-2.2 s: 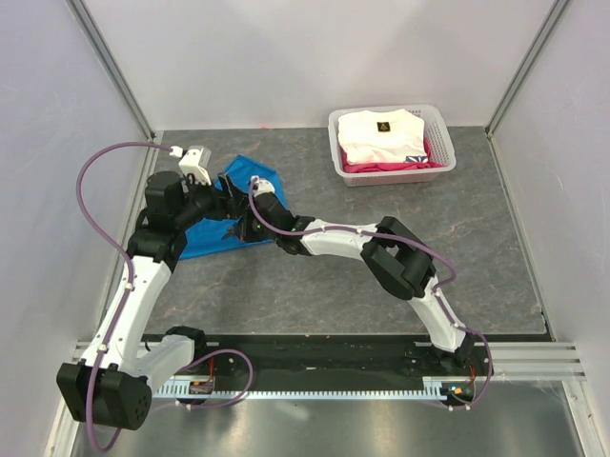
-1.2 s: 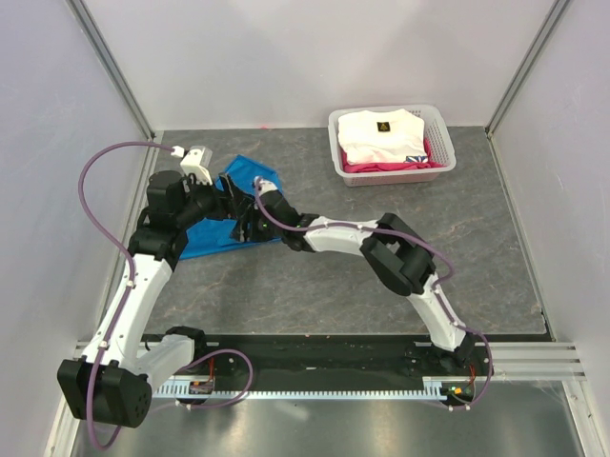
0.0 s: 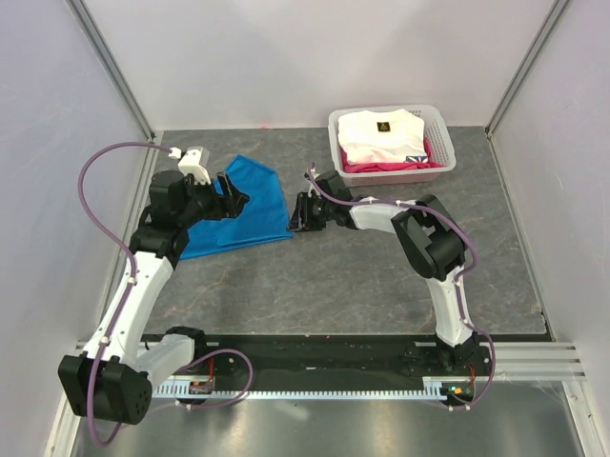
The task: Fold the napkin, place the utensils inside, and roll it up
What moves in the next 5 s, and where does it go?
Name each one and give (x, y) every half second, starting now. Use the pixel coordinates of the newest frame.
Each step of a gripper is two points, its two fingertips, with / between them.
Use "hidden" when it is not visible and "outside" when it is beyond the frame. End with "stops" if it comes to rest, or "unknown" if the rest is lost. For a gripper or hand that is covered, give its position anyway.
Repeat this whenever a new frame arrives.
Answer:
blue cloth napkin: (232, 211) (236, 213) (250, 217) (281, 228) (315, 241) (324, 245) (324, 245) (324, 245) (324, 245) (325, 244) (329, 242)
robot's left gripper: (225, 197)/(247, 197) (225, 197)/(248, 197) (227, 199)/(249, 199) (254, 217)/(275, 217) (245, 246)/(264, 241) (217, 280)/(226, 269) (218, 282)/(224, 273) (220, 276)/(225, 269) (221, 272)/(221, 272) (230, 262)/(230, 262) (253, 252)/(253, 252)
robot's right gripper: (288, 229)/(295, 230) (288, 229)/(289, 229) (302, 231)/(302, 231) (361, 261)/(361, 261) (375, 269)/(395, 276) (367, 243)/(390, 247) (367, 241)/(390, 244) (366, 242)/(390, 245) (365, 244)/(389, 247) stops

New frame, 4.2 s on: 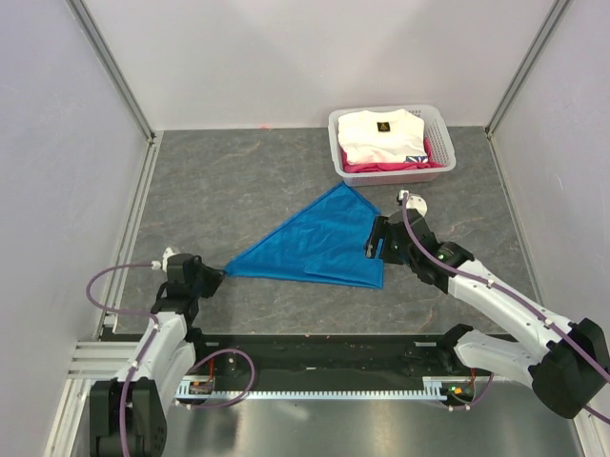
robot's left gripper: (224, 272)/(224, 272) (236, 256)/(236, 256) (263, 247)/(263, 247) (238, 249)/(238, 249) (223, 266)/(223, 266) stops
robot's right gripper: (366, 246)/(389, 249) (365, 248)/(388, 252) (365, 248)/(388, 252) (360, 250)/(382, 253) (309, 270)/(329, 267) (252, 274)/(270, 268) (242, 281)/(258, 276) (239, 279)/(256, 273) (230, 268)/(246, 262) (231, 274)/(247, 268) (238, 270)/(255, 266)

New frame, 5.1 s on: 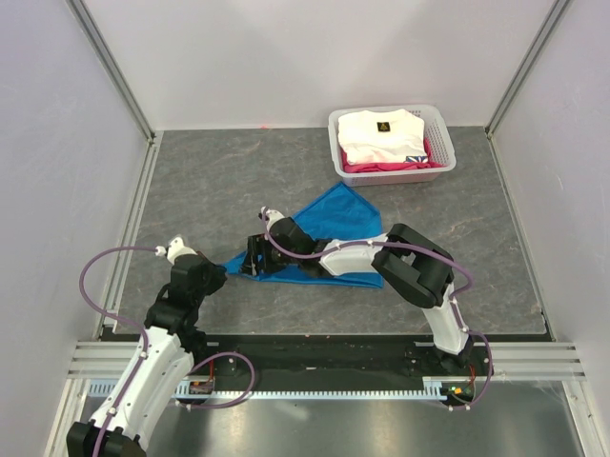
blue cloth napkin: (324, 244) (324, 244) (330, 243) (335, 242) (341, 241) stops
robot's left gripper: (223, 268)/(223, 268) (230, 265)/(230, 265) (258, 260)/(258, 260) (318, 252)/(318, 252) (355, 263)/(355, 263) (376, 273)/(376, 273) (380, 280)/(380, 280) (379, 274)/(384, 279) (347, 253)/(372, 267) (286, 280)/(309, 280) (282, 284)/(303, 281)
robot's right gripper: (241, 271)/(257, 267) (245, 271)/(261, 267) (312, 215)/(330, 216) (358, 225)/(377, 230) (371, 227)/(391, 234) (377, 228)/(397, 235) (376, 230)/(397, 236) (377, 235)/(398, 242) (385, 242)/(406, 249) (382, 272)/(400, 279) (379, 274)/(391, 278)

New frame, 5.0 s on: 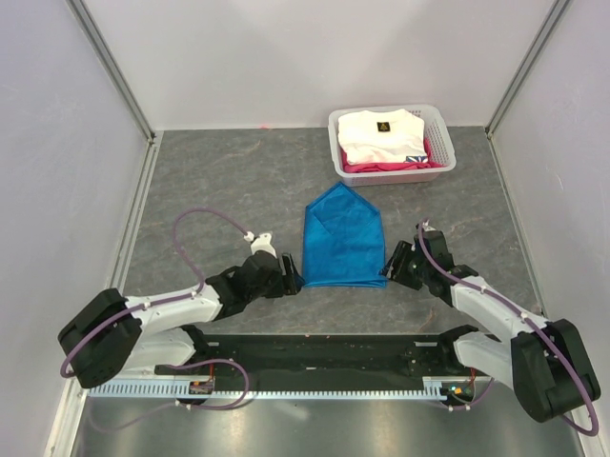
blue cloth napkin: (344, 241) (344, 241) (344, 241) (344, 241) (342, 243) (339, 246) (335, 248) stops
robot's left gripper: (283, 283)/(303, 281) (281, 286)/(300, 283) (289, 284)/(303, 280) (301, 278)/(311, 275) (308, 276)/(308, 276) (301, 281)/(301, 281) (298, 284)/(298, 284) (297, 283)/(297, 283) (294, 283)/(298, 282) (272, 279)/(290, 274) (269, 273)/(288, 271)
robot's right gripper: (380, 273)/(392, 278) (382, 280)/(382, 280) (382, 281)/(382, 281) (382, 281)/(382, 281) (382, 280)/(382, 280) (352, 267)/(368, 263) (310, 302)/(325, 286) (315, 298)/(328, 284) (321, 289)/(321, 289) (318, 289)/(318, 289) (313, 286)/(313, 286)

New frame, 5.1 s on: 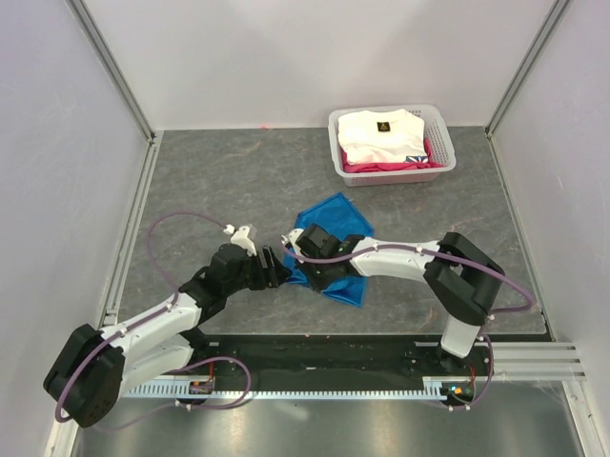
robot's left gripper: (271, 273)/(290, 271) (272, 271)/(293, 273) (274, 262)/(292, 265) (279, 262)/(293, 264) (282, 259)/(293, 262) (276, 253)/(293, 257) (280, 252)/(292, 254) (289, 253)/(289, 253) stops
robot's right gripper: (312, 287)/(312, 287) (307, 283)/(307, 283) (308, 280)/(308, 280) (309, 279)/(309, 279) (309, 279)/(309, 279) (309, 279)/(309, 279) (309, 279)/(309, 279) (310, 276)/(313, 276) (320, 274)/(330, 267) (328, 292)/(340, 280) (335, 293)/(339, 288)

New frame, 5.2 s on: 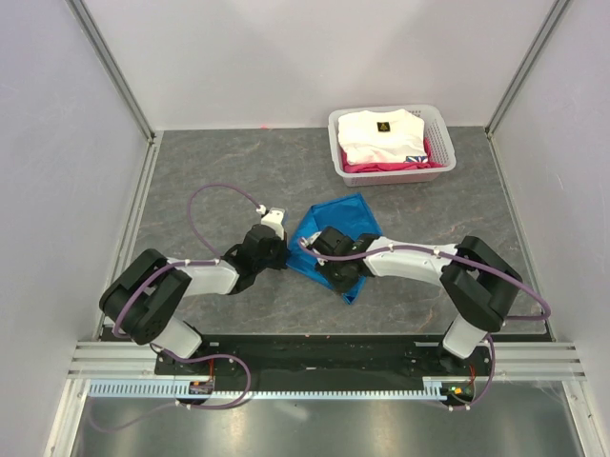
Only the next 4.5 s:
blue cloth napkin: (338, 246) (338, 252) (339, 252) (339, 250) (339, 250) (339, 250) (335, 253) (330, 255) (328, 261) (326, 262)
robot's left gripper: (289, 252)/(289, 252) (285, 255)/(285, 255) (285, 255)/(285, 255) (286, 255)/(286, 255) (287, 255)/(287, 255) (288, 255)/(288, 255) (286, 258)/(287, 258) (265, 263)/(283, 262) (269, 275)/(287, 274) (279, 278)/(279, 278)
robot's right gripper: (337, 292)/(338, 291) (328, 302)/(328, 302) (328, 300)/(330, 299) (308, 282)/(320, 270) (301, 282)/(310, 270) (304, 283)/(311, 274) (305, 278)/(306, 277) (304, 285)/(304, 285) (303, 293)/(303, 293) (302, 294)/(302, 294)

